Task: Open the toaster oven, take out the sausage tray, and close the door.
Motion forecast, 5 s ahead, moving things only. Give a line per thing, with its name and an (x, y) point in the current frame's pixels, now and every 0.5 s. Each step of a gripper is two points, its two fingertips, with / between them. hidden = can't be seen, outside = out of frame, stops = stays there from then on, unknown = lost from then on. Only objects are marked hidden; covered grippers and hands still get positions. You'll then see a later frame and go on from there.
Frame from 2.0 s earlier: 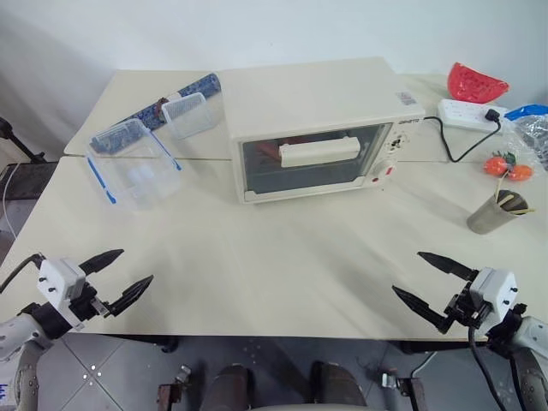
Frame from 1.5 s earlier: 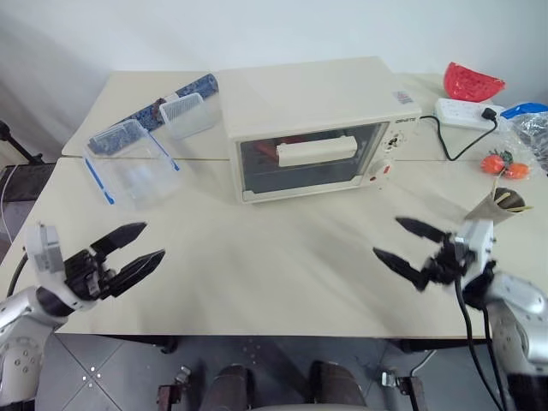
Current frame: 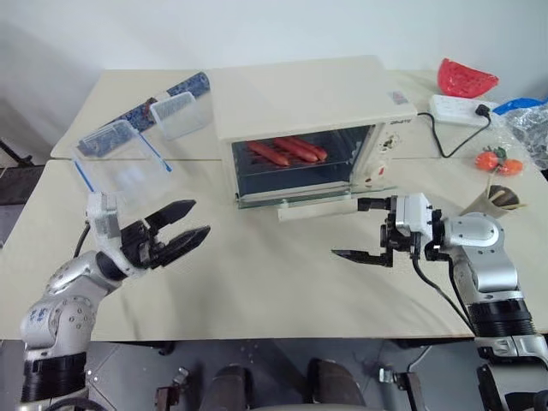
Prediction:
glass toaster oven door with white handle: (309, 195) (313, 195) (316, 212) (301, 226) (298, 227) (296, 227) (293, 229) (292, 229) (297, 227) (302, 225) (305, 224)
metal baking tray: (292, 152) (298, 152) (303, 152) (289, 152) (286, 152) (284, 152) (281, 153) (282, 157) (297, 176) (311, 195) (320, 207)
red sausage: (269, 153) (274, 153) (279, 153) (266, 153) (263, 153) (261, 152) (259, 152) (261, 157) (276, 181) (291, 204) (300, 219)
red sausage: (295, 149) (301, 149) (305, 150) (292, 148) (289, 148) (287, 148) (285, 148) (287, 151) (302, 173) (318, 194) (328, 207)
red sausage: (306, 146) (312, 147) (315, 147) (303, 146) (300, 146) (298, 146) (296, 146) (298, 149) (313, 169) (328, 189) (337, 201)
left gripper: (196, 201)/(211, 227) (252, 169)/(255, 176) (275, 201)/(275, 204) (261, 226)/(263, 231) (214, 229)/(225, 248) (176, 230)/(196, 259) (182, 223)/(201, 252) (187, 215)/(206, 244) (190, 215)/(207, 238) (194, 214)/(209, 233) (211, 216)/(222, 227)
right gripper: (337, 204)/(331, 251) (348, 204)/(336, 249) (391, 216)/(371, 256) (423, 193)/(392, 228) (350, 166)/(335, 189) (285, 152)/(283, 164) (280, 155)/(280, 163) (282, 161)/(283, 167) (300, 185)/(302, 190) (318, 209)/(320, 214) (329, 224)/(331, 229)

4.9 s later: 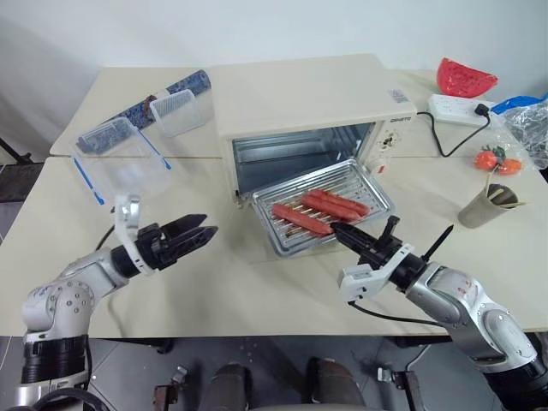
glass toaster oven door with white handle: (305, 224) (304, 225) (304, 225) (304, 225) (303, 226) (305, 226) (303, 226) (301, 226) (304, 202) (305, 173) (306, 161)
metal baking tray: (323, 206) (310, 208) (298, 210) (282, 213) (256, 221) (221, 237) (181, 250) (141, 262) (146, 265) (165, 269) (225, 258)
red sausage: (302, 219) (292, 219) (282, 219) (271, 223) (249, 229) (217, 246) (181, 260) (144, 273) (147, 276) (163, 279) (217, 267)
red sausage: (330, 207) (319, 208) (309, 208) (296, 212) (274, 221) (240, 236) (203, 245) (165, 254) (170, 256) (187, 262) (241, 259)
red sausage: (339, 201) (328, 201) (317, 201) (302, 204) (277, 211) (242, 226) (204, 235) (165, 243) (170, 245) (189, 250) (245, 249)
left gripper: (207, 216)/(218, 228) (229, 215)/(236, 224) (250, 215)/(253, 221) (255, 222)/(256, 225) (226, 230)/(227, 233) (193, 250)/(195, 253) (156, 269)/(159, 272) (120, 289)/(123, 291) (124, 288)/(127, 290) (140, 286)/(143, 290) (191, 267)/(193, 271)
right gripper: (330, 223)/(333, 229) (321, 224)/(323, 229) (311, 224)/(312, 229) (307, 227)/(308, 235) (310, 232)/(307, 250) (323, 233)/(319, 261) (348, 233)/(346, 248) (372, 232)/(373, 235) (371, 209)/(371, 212) (376, 181)/(375, 184) (392, 220)/(388, 239)

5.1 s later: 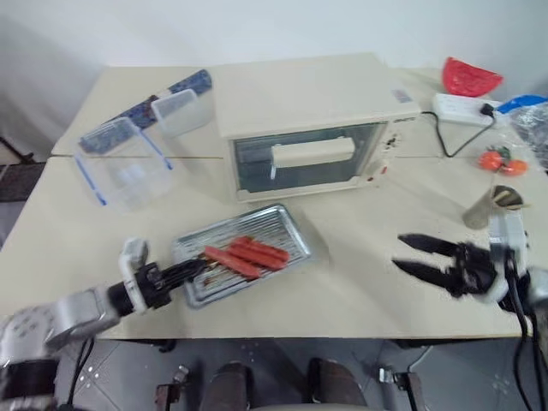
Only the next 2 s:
glass toaster oven door with white handle: (306, 161) (308, 161) (324, 163) (314, 162) (303, 160)
metal baking tray: (242, 254) (301, 257) (315, 253) (309, 256) (303, 258)
red sausage: (233, 262) (288, 263) (302, 260) (295, 263) (287, 267)
red sausage: (256, 257) (316, 261) (340, 247) (333, 247) (327, 248)
red sausage: (261, 248) (325, 254) (347, 242) (340, 242) (333, 242)
left gripper: (206, 261)/(208, 265) (262, 252)/(262, 255) (280, 247)/(280, 251) (233, 244)/(239, 258) (187, 240)/(198, 265)
right gripper: (397, 237)/(392, 261) (411, 279)/(398, 324) (413, 278)/(396, 322) (408, 269)/(392, 313) (404, 259)/(389, 303)

